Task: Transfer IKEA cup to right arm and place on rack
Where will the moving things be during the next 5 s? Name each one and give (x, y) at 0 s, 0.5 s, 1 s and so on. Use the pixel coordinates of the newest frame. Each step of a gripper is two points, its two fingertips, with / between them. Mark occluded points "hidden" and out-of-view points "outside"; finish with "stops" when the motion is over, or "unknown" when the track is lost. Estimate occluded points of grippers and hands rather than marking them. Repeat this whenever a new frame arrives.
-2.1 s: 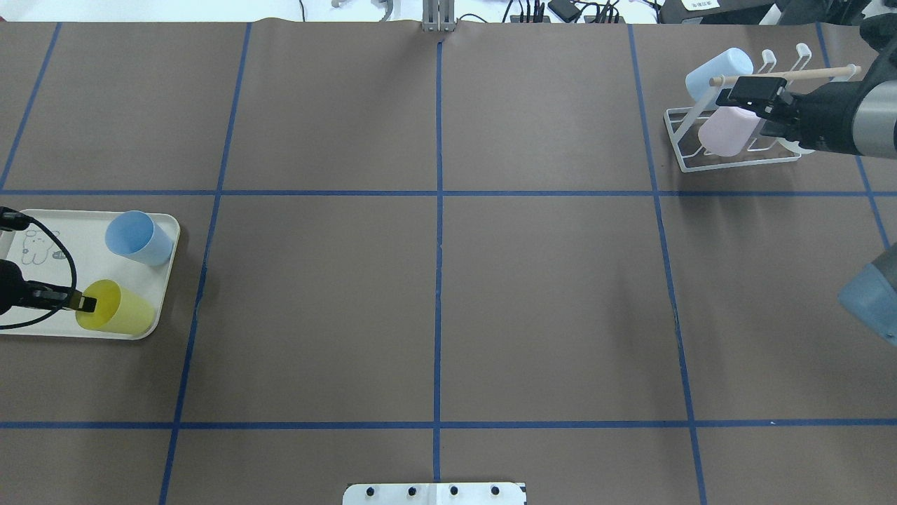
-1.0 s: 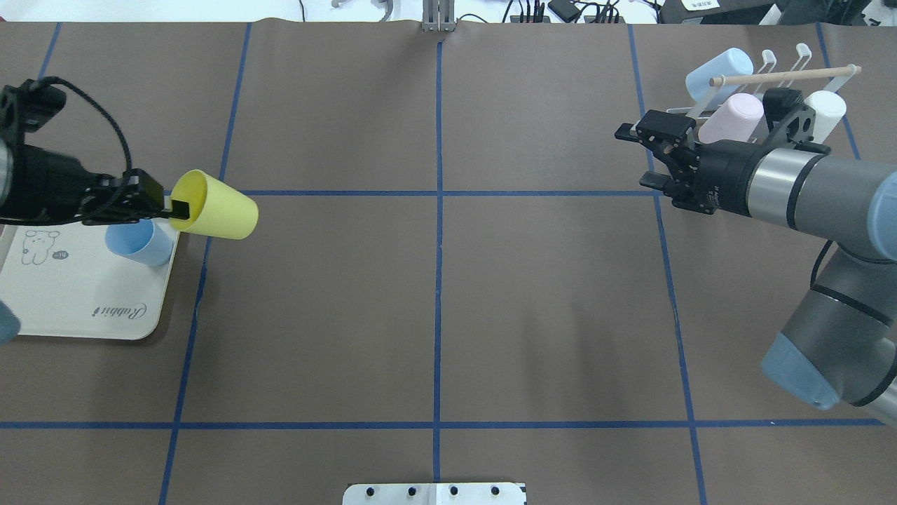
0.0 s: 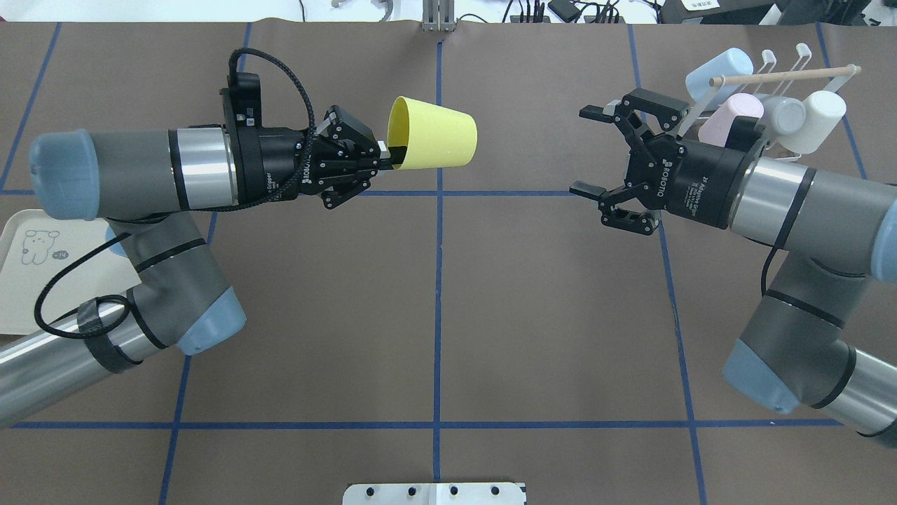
yellow cup: (432, 135) (458, 128) (481, 126) (497, 133) (511, 141) (517, 143) (527, 144) (536, 144) (546, 144) (625, 109) (705, 74)
robot's left gripper: (405, 158)/(405, 157) (433, 152)/(434, 151) (456, 149)/(456, 148) (470, 159)/(470, 158) (484, 167)/(484, 165) (489, 172)/(489, 170) (493, 178)/(493, 176) (494, 186)/(499, 161) (471, 184)/(480, 143) (453, 181)/(463, 144) (447, 174)/(458, 140)
robot's right gripper: (583, 115)/(575, 183) (558, 112)/(548, 184) (546, 109)/(535, 183) (544, 108)/(531, 182) (541, 109)/(528, 183) (541, 108)/(527, 181) (534, 115)/(524, 169) (535, 115)/(524, 168) (563, 109)/(553, 161) (651, 94)/(651, 134) (710, 52)/(735, 74)

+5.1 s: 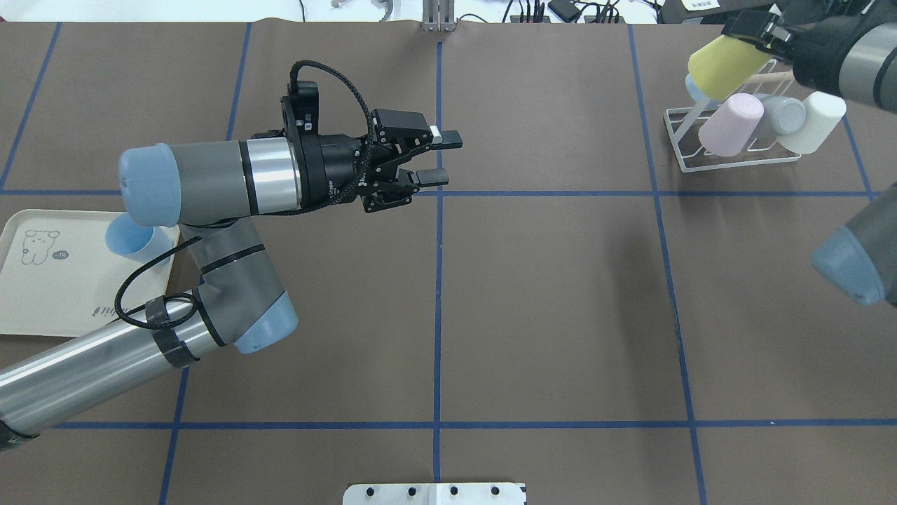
yellow cup: (726, 65) (743, 51) (759, 37) (776, 23) (783, 34) (786, 42) (781, 48) (776, 53) (776, 55) (764, 65) (754, 68)
robot's right gripper: (727, 29)/(758, 47) outside outside outside (777, 3)/(814, 11) (780, 12)/(817, 20) (773, 19)/(810, 26) (769, 25)/(805, 32) (767, 28)/(804, 34) (762, 29)/(799, 36) (751, 25)/(803, 35)

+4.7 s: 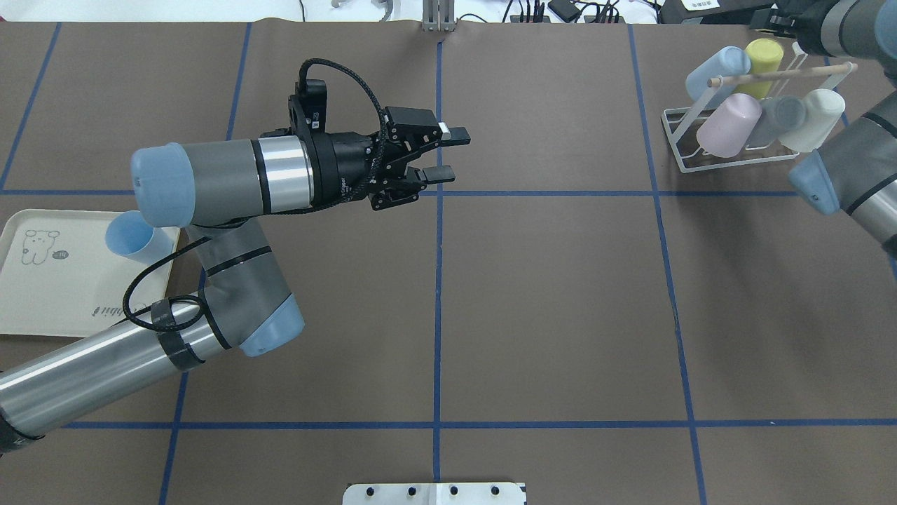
robot's left gripper: (452, 171)/(465, 137) (451, 169)/(465, 134) (428, 148)/(444, 118) (323, 155)/(347, 141) (198, 154)/(227, 153) (120, 185)/(153, 190) (98, 206)/(132, 211) (97, 212)/(128, 217) (99, 221)/(129, 225) (114, 231)/(129, 234) (121, 227)/(123, 228)
robot's right gripper: (759, 27)/(801, 35) (747, 22)/(798, 33) (735, 23)/(783, 39) (726, 43)/(769, 67) (722, 58)/(763, 84) (719, 64)/(760, 89) (718, 64)/(759, 90) (719, 66)/(759, 91) (718, 68)/(758, 94) (709, 68)/(747, 98) (695, 73)/(732, 106)

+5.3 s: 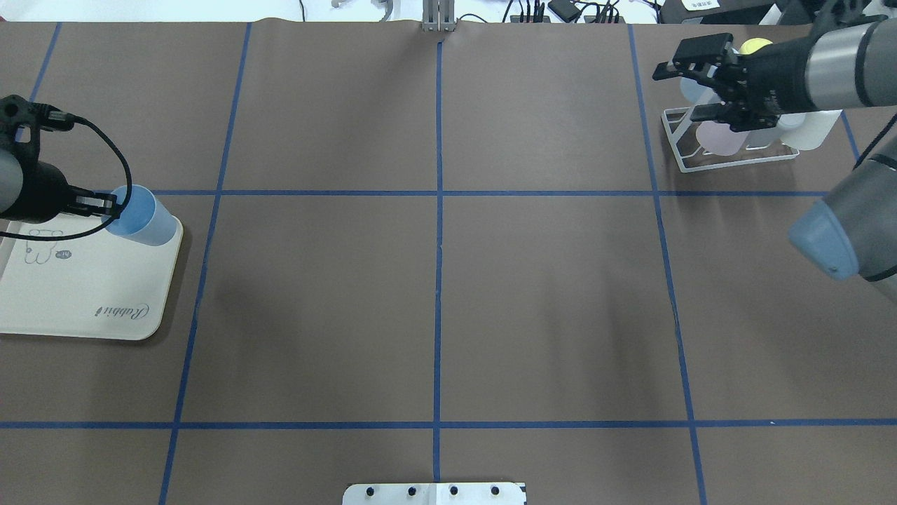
light blue cup: (142, 216) (253, 171) (352, 132) (422, 110) (474, 94) (483, 95) (492, 95) (499, 96) (500, 93) (500, 94) (522, 92)
robot's left gripper: (118, 211)/(119, 211) (205, 168)/(207, 168) (330, 138)/(331, 137) (417, 126)/(417, 125) (449, 122)/(449, 120) (458, 121)/(458, 120) (467, 125)/(467, 123) (474, 125)/(474, 124) (475, 124)/(476, 123) (474, 125)/(475, 122) (463, 149)/(471, 101)
robot's right gripper: (656, 76)/(691, 114) (571, 83)/(601, 133) (535, 54)/(543, 126) (528, 40)/(523, 119) (520, 43)/(512, 124) (518, 47)/(508, 129) (515, 49)/(506, 131) (517, 49)/(507, 132) (519, 52)/(509, 132) (514, 64)/(506, 123) (515, 65)/(508, 123)

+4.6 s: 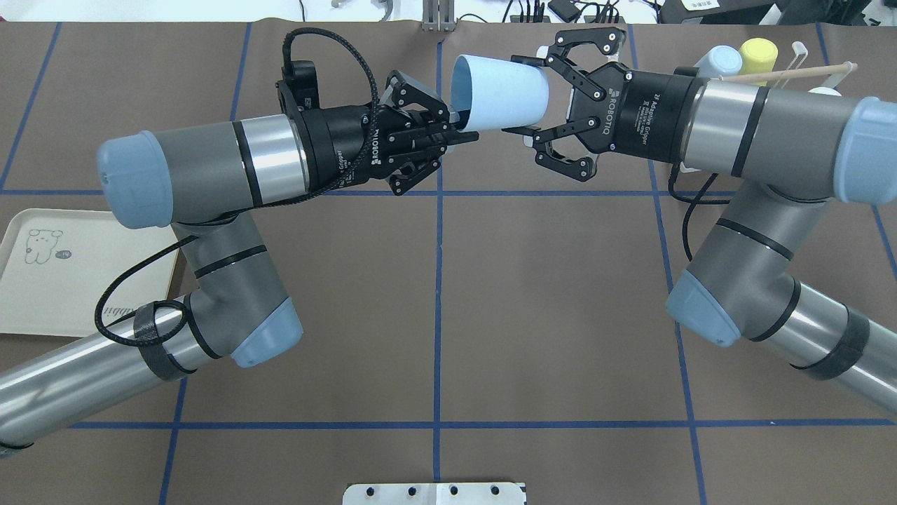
light blue cup: (500, 94) (525, 92) (550, 90) (649, 50) (741, 13) (796, 1) (810, 1) (814, 6) (819, 18) (819, 26) (816, 33)
robot's left gripper: (474, 127)/(475, 121) (458, 154)/(469, 95) (442, 152)/(453, 85) (424, 149)/(435, 86) (418, 151)/(430, 91) (416, 156)/(429, 98) stops
robot's right gripper: (514, 64)/(506, 123) (516, 66)/(510, 123) (560, 53)/(559, 103) (639, 6)/(658, 41) outside outside outside outside outside (802, 7)/(840, 7) (797, 13)/(835, 13)

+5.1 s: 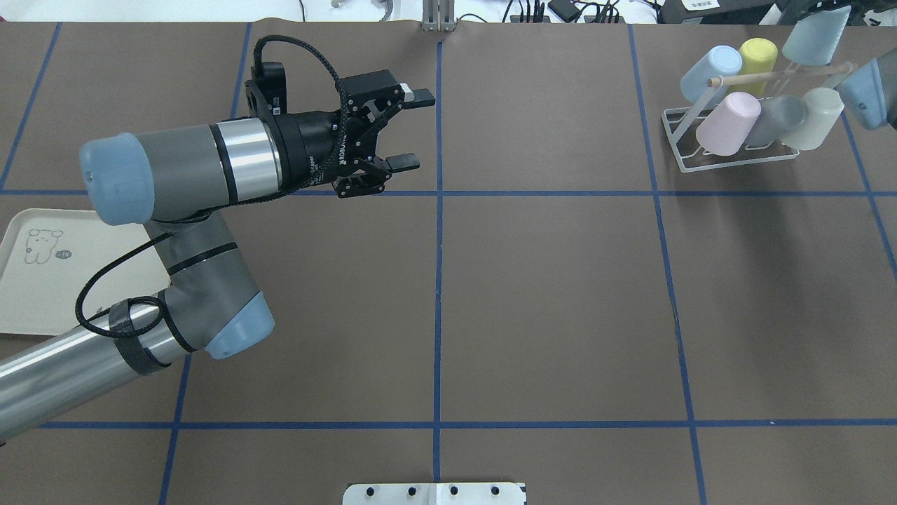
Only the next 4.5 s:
light blue cup: (816, 35) (800, 50) (789, 60) stops
robot's left gripper: (416, 157)/(430, 100) (416, 156)/(429, 99) (373, 154)/(401, 117) (240, 139)/(280, 135) outside/(43, 107) outside outside outside outside outside
robot's right gripper: (798, 16)/(836, 16) (791, 27)/(841, 26) (799, 10)/(852, 11) outside outside outside outside outside outside outside

